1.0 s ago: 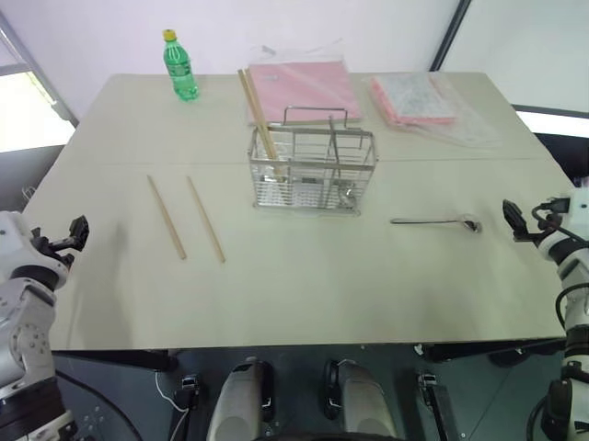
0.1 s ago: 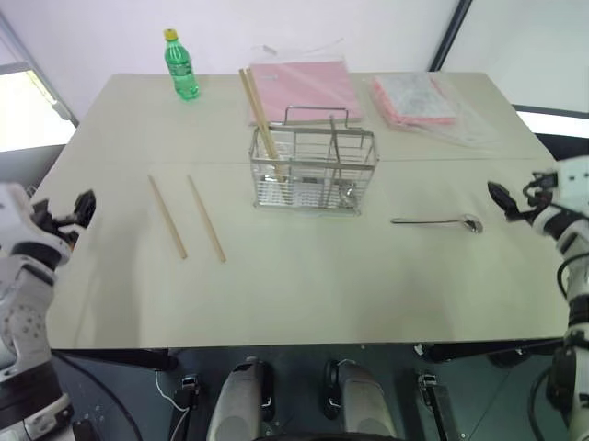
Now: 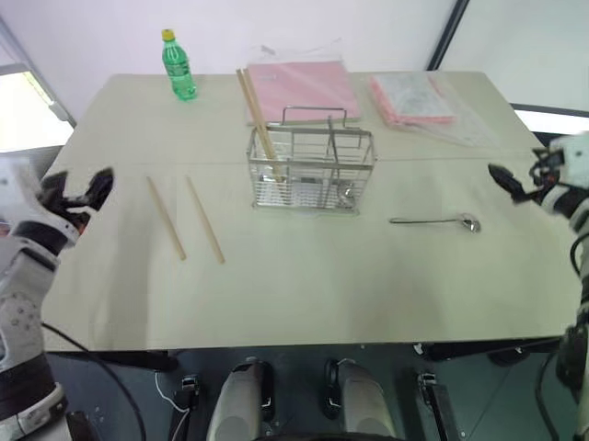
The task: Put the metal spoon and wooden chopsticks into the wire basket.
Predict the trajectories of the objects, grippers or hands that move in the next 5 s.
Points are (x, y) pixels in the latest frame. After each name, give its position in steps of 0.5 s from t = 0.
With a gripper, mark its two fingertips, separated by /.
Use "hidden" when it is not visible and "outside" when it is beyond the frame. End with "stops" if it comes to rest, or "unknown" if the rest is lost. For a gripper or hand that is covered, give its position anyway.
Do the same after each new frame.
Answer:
metal spoon: (438, 221) (438, 221) (438, 221) (435, 221) (409, 214) (370, 193) (352, 169) (340, 158) stops
wooden chopstick: (167, 217) (167, 217) (167, 217) (167, 217) (167, 217) (167, 217) (167, 217) (167, 217) (167, 217) (167, 217) (156, 206)
left gripper: (66, 172)/(111, 168) (248, 214)/(269, 251) (262, 213)/(283, 254) (263, 204)/(285, 246) (249, 178)/(273, 218) (230, 146)/(257, 184) (230, 132)/(258, 171) (191, 124)/(225, 150) (118, 161)/(153, 161) (134, 183)/(156, 182) (136, 176)/(145, 176)
right gripper: (489, 165)/(534, 150) (432, 205)/(439, 168) (453, 238)/(455, 204) (453, 226)/(454, 216) (426, 222)/(426, 217) (376, 199)/(381, 190) (349, 153)/(363, 134) (354, 116)/(366, 93) (373, 147)/(371, 117) (366, 173)/(364, 142) (369, 175)/(370, 146)

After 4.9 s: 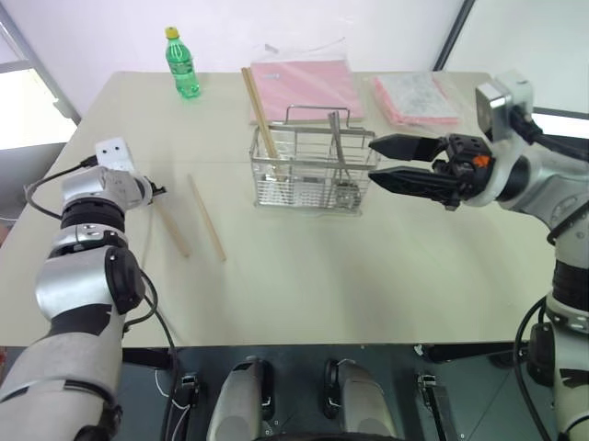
wooden chopstick: (167, 217) (116, 161) (206, 73) (258, 65) (282, 81) (291, 107) (293, 113) stops
wooden chopstick: (206, 219) (206, 219) (212, 217) hidden hidden hidden (214, 217) (212, 217) (207, 218) (170, 102) (270, 25)
left gripper: (145, 189)/(155, 189) (99, 124)/(107, 124) (185, 21)/(193, 21) (247, 0)/(254, 0) (280, 15)/(287, 15) (263, 22)/(302, 21) (178, 115)/(219, 114) (181, 175)/(215, 173) (193, 188)/(202, 188) (148, 64)/(156, 64) outside
right gripper: (368, 175)/(369, 144) (373, 179)/(375, 151) (394, 160)/(401, 139) (409, 159)/(418, 140) (412, 159)/(422, 140) (406, 159)/(417, 140) (392, 167)/(400, 146) (385, 178)/(391, 154) (383, 179)/(391, 156) (387, 171)/(396, 148) (392, 169)/(401, 148)

